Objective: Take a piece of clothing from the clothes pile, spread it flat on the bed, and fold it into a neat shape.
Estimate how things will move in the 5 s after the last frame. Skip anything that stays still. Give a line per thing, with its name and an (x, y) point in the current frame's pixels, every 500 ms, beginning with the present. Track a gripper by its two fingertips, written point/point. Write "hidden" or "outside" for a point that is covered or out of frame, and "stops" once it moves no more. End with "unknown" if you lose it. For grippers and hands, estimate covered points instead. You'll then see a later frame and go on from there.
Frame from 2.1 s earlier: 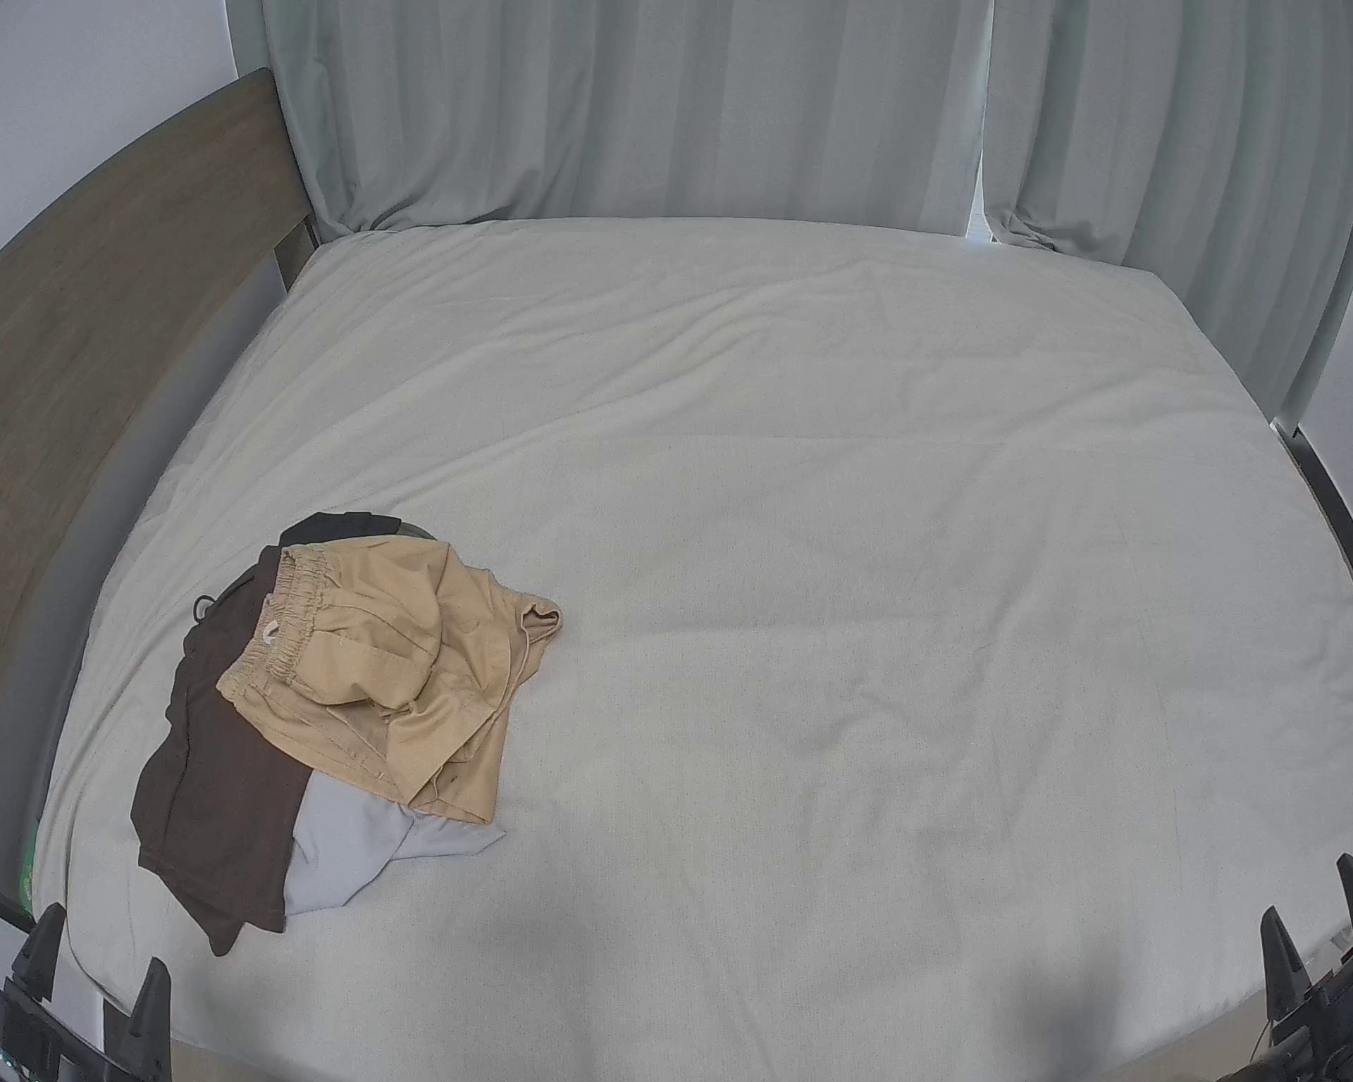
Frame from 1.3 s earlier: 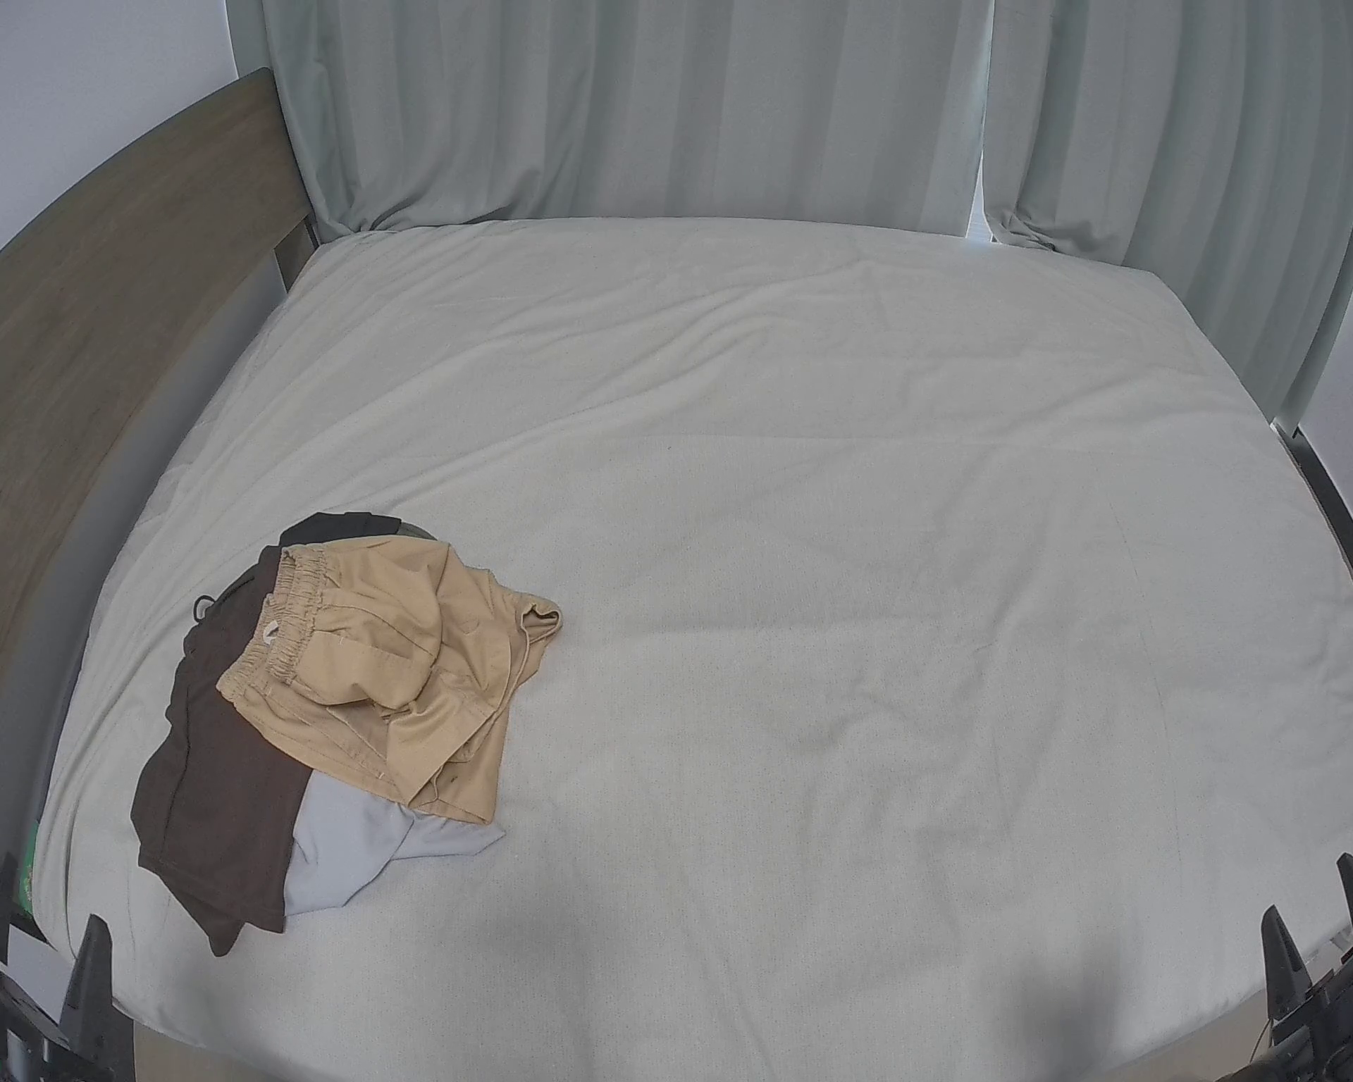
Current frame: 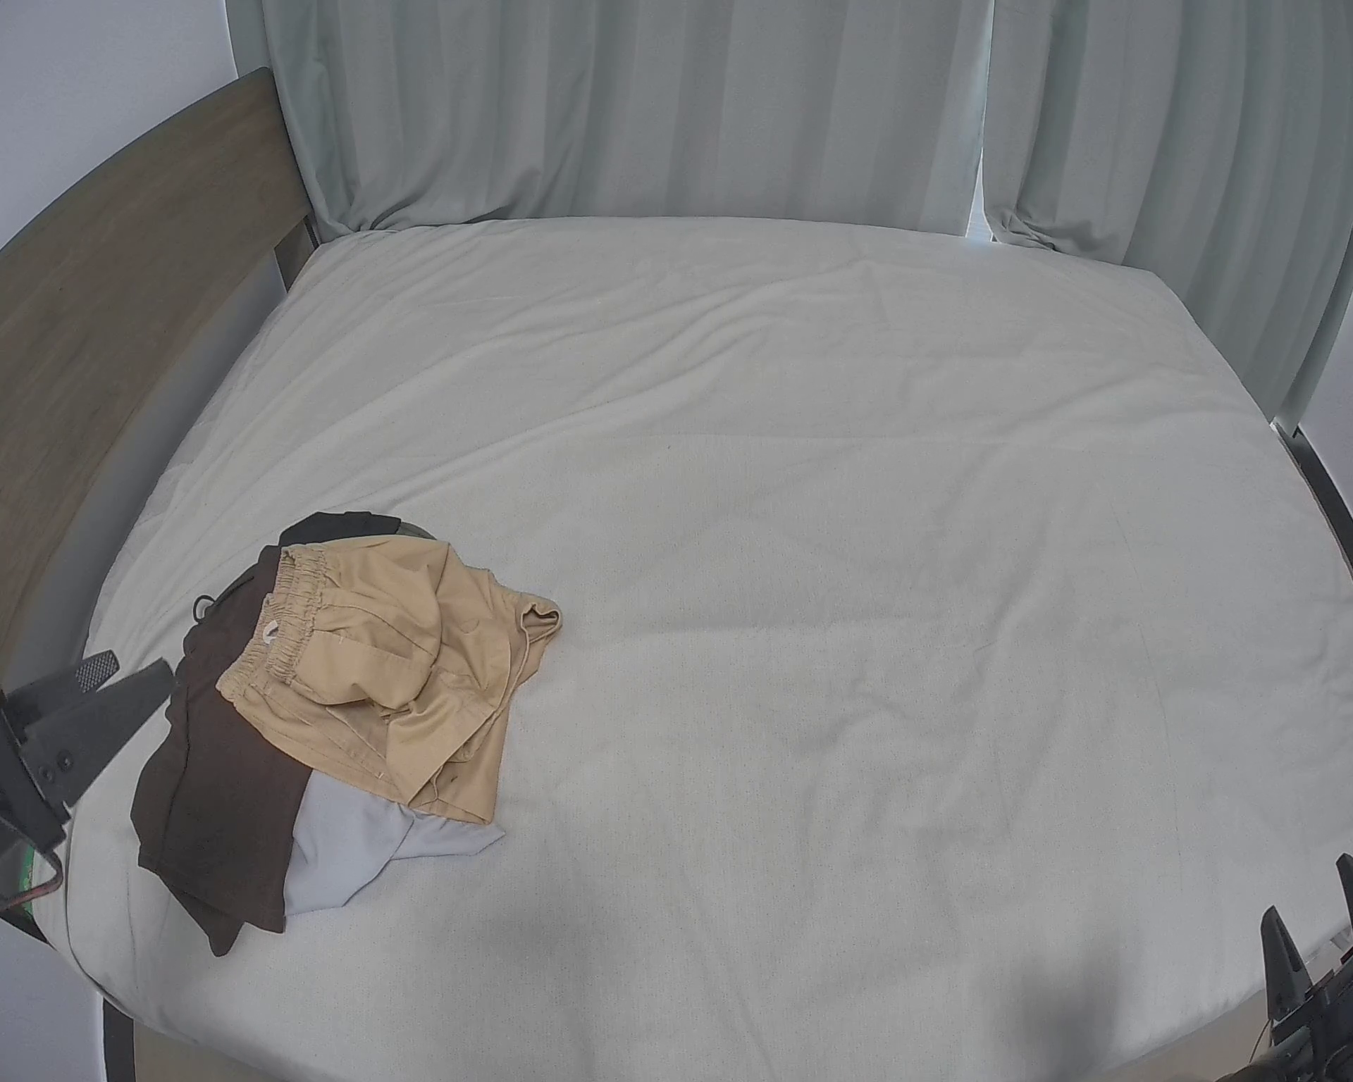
robot's left gripper: (109, 654)/(158, 668) (147, 607)/(194, 598) (185, 593)/(225, 578) (223, 590)/(264, 584) (238, 590)/(279, 583) (256, 585)/(296, 576) (279, 608)/(320, 606) (314, 615)/(355, 616) (334, 619)/(377, 622) (334, 623)/(376, 626) (334, 636)/(377, 640)

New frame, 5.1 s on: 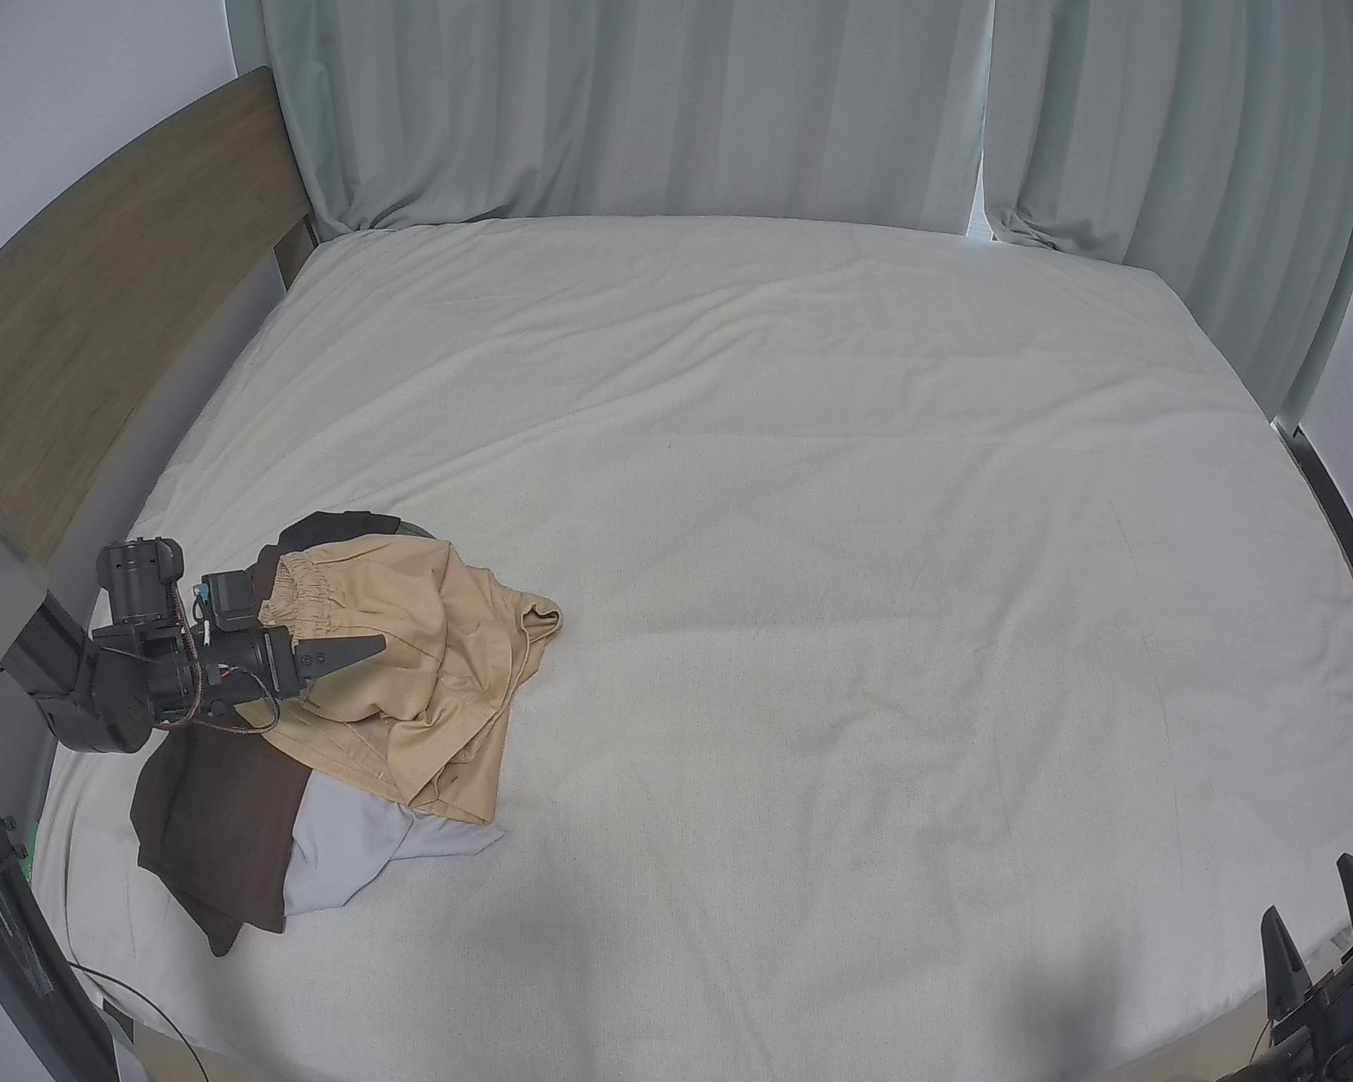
tan drawstring shorts: (395, 668) (398, 668) (396, 670) (397, 674) (400, 680) (403, 686) (428, 691) (440, 686) (489, 682) (573, 686) (674, 706)
robot's left gripper: (335, 637)/(378, 641) (353, 640)/(356, 641) (334, 616)/(336, 616) (309, 612)/(311, 611) (302, 609)/(304, 608) (311, 581)/(312, 579) (338, 560)/(340, 557) (384, 544)/(386, 540) (465, 497)/(468, 491) (609, 419)/(611, 409) (757, 441)/(760, 432)

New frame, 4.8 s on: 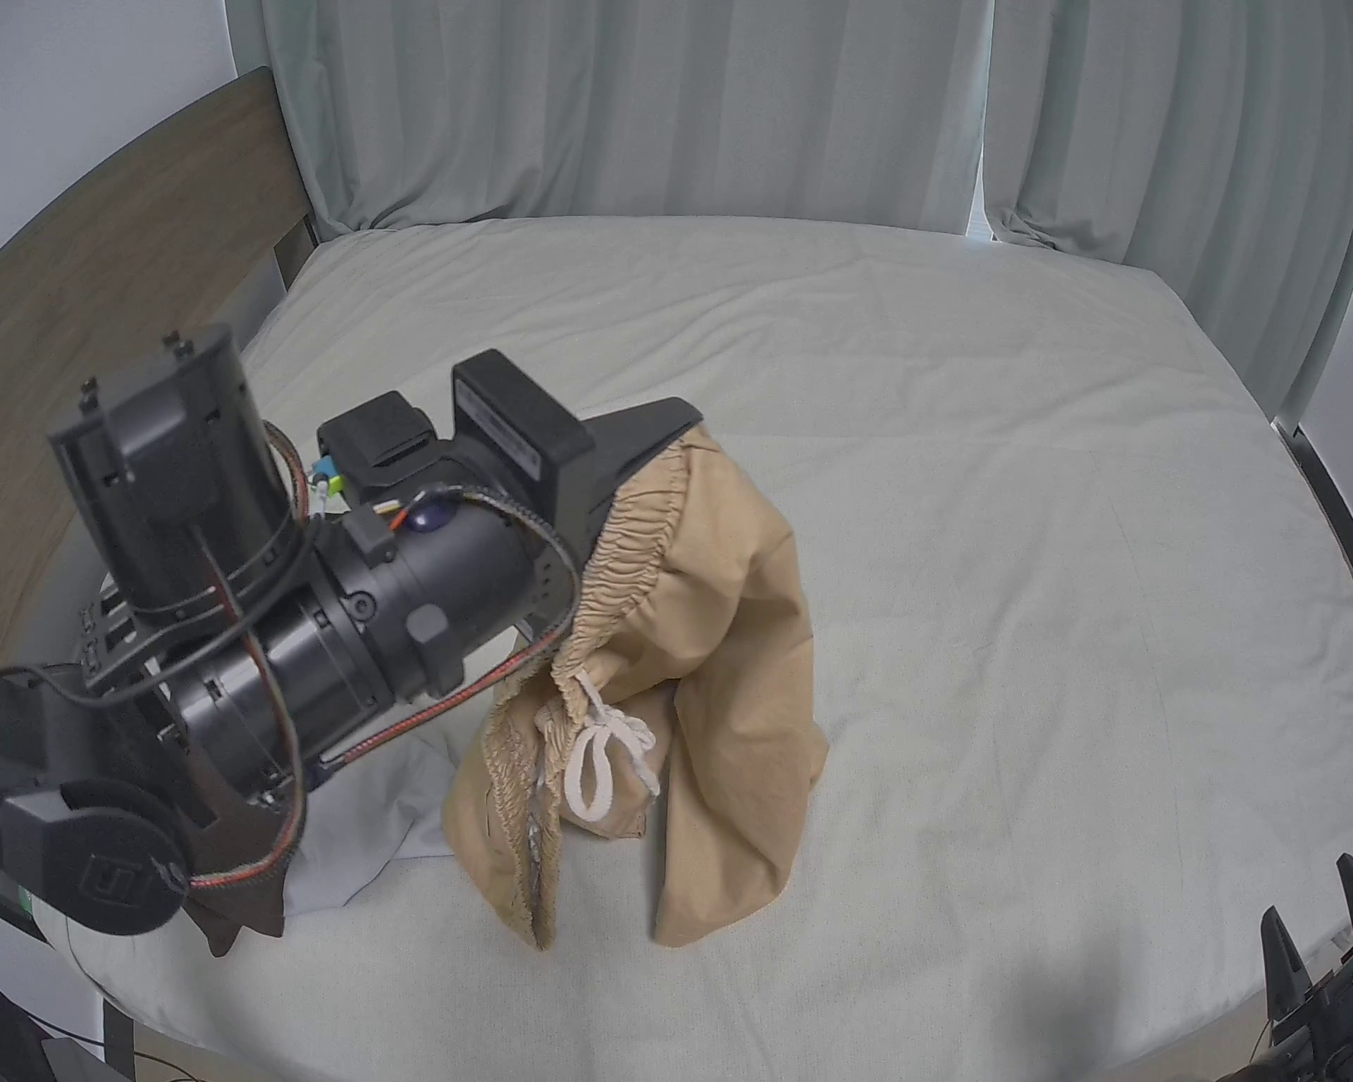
tan drawstring shorts: (645, 695) (719, 723) (829, 703) (939, 684) (1002, 638) (908, 711) (848, 738) (802, 744) (756, 754) (723, 757) (708, 759)
robot's left gripper: (691, 418)/(694, 408) (863, 465)/(867, 456) (1000, 487)/(1005, 480) (1112, 392)/(1116, 383) (1146, 259)/(1147, 247) (958, 522)/(963, 515) (773, 561)/(777, 556) (628, 567)/(630, 562) (509, 614)/(512, 610) (463, 626)/(465, 622) (447, 643)/(450, 641)

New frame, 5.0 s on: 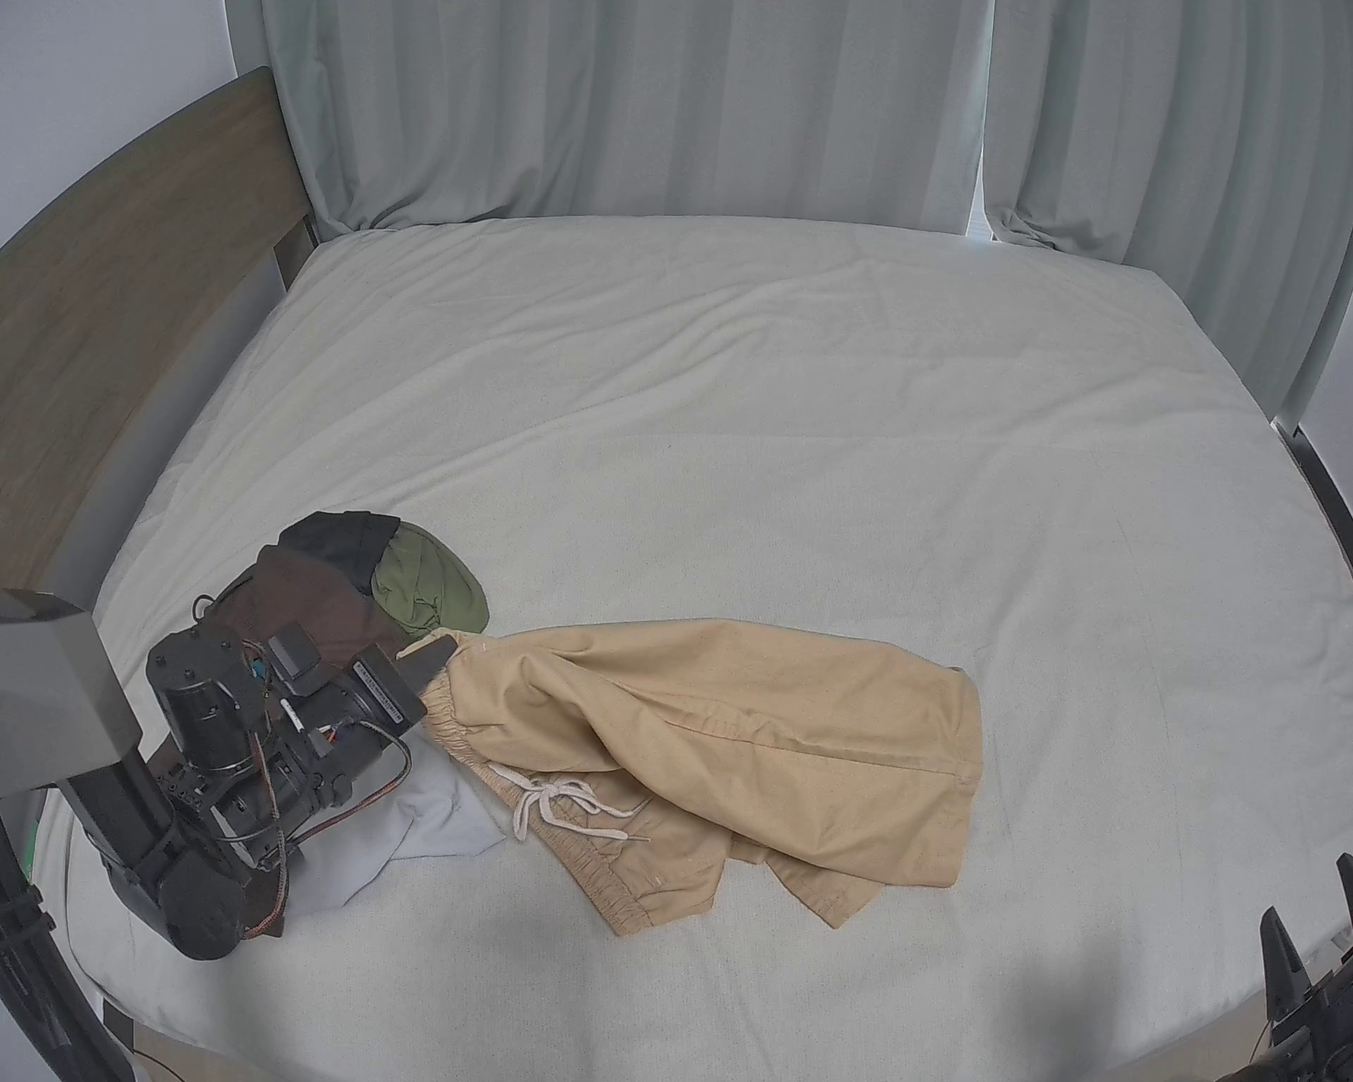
robot's left gripper: (447, 643)/(450, 641) (440, 646)/(443, 644) (440, 641)/(443, 639) (451, 664)/(455, 663) (447, 671)/(451, 670) (446, 665)/(450, 664) stops
robot's right gripper: (1275, 903)/(1345, 853) (1298, 883)/outside (1343, 789)/outside (1275, 747)/(1292, 728) (1225, 714)/(1235, 693) (1167, 711)/(1182, 696) (1098, 721)/(1127, 709) (1046, 726)/(1082, 718) (997, 741)/(1035, 740) (957, 741)/(992, 745) (918, 772)/(957, 778)

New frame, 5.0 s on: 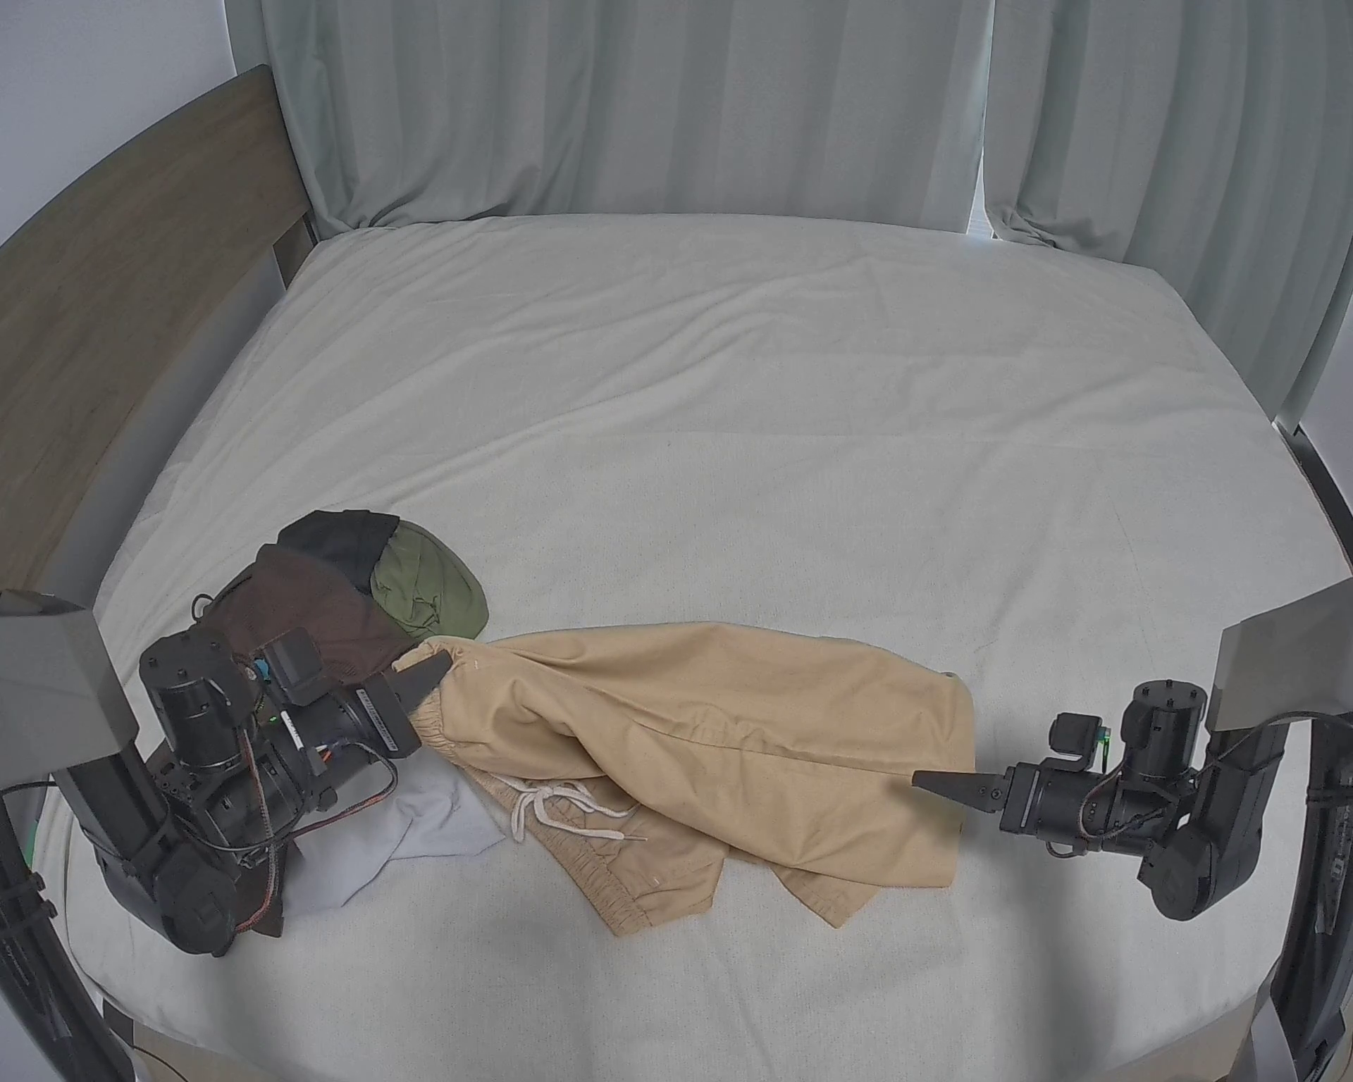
tan drawstring shorts: (704, 761) (704, 759) (704, 759) (704, 761) (702, 759) (706, 740) (710, 721) (715, 702) (723, 676) stops
robot's left gripper: (441, 657)/(445, 656) (438, 656)/(442, 655) (438, 655)/(442, 654) (439, 653)/(442, 652) (438, 648)/(442, 647) (434, 619)/(438, 618) (431, 589)/(435, 590) (411, 571)/(414, 573) (392, 558)/(395, 559) (386, 554)/(389, 555) (384, 547)/(387, 548)
robot's right gripper: (918, 772)/(957, 778) (918, 765)/(955, 764) (901, 776)/(937, 772) (865, 781)/(903, 780) (880, 788)/(884, 787) (890, 772)/(892, 772) (926, 688)/(927, 688) (981, 606)/(981, 606) (1036, 537)/(1036, 538) (1060, 513)/(1059, 514) (1076, 502)/(1076, 503)

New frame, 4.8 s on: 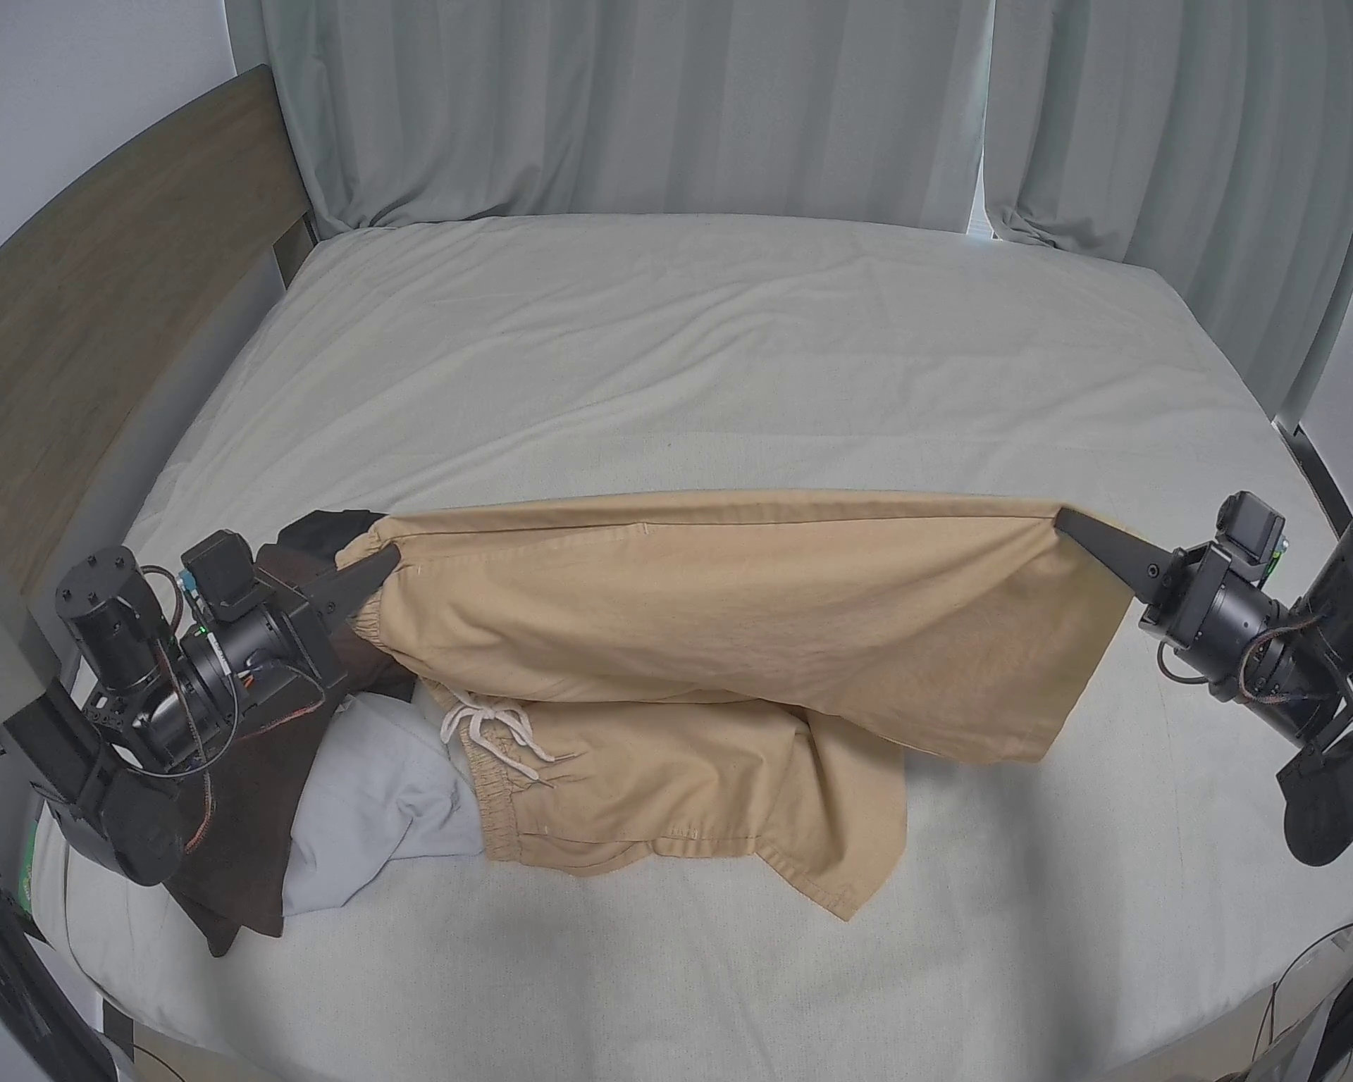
tan drawstring shorts: (727, 668) (725, 670) (721, 669) (713, 654) (704, 638) (698, 640) (697, 640) (696, 640) (696, 640) (690, 660) (685, 680)
robot's left gripper: (384, 549)/(388, 550) (382, 546)/(385, 547) (379, 542)/(382, 543) (380, 520)/(383, 521) (378, 476)/(382, 476) (398, 471)/(401, 471) (420, 465)/(423, 464) (435, 467)/(438, 466) (446, 472)/(448, 470) (444, 479)/(472, 465) (437, 515)/(479, 484)
robot's right gripper: (1069, 508)/(1068, 509) (1076, 505)/(1076, 506) (1073, 508)/(1073, 509) (1067, 489)/(1067, 490) (1047, 449)/(1048, 450) (1007, 456)/(1008, 458) (986, 454)/(987, 456) (968, 446)/(969, 447) (953, 439)/(955, 440) (944, 426)/(960, 443) (948, 472)/(973, 498)

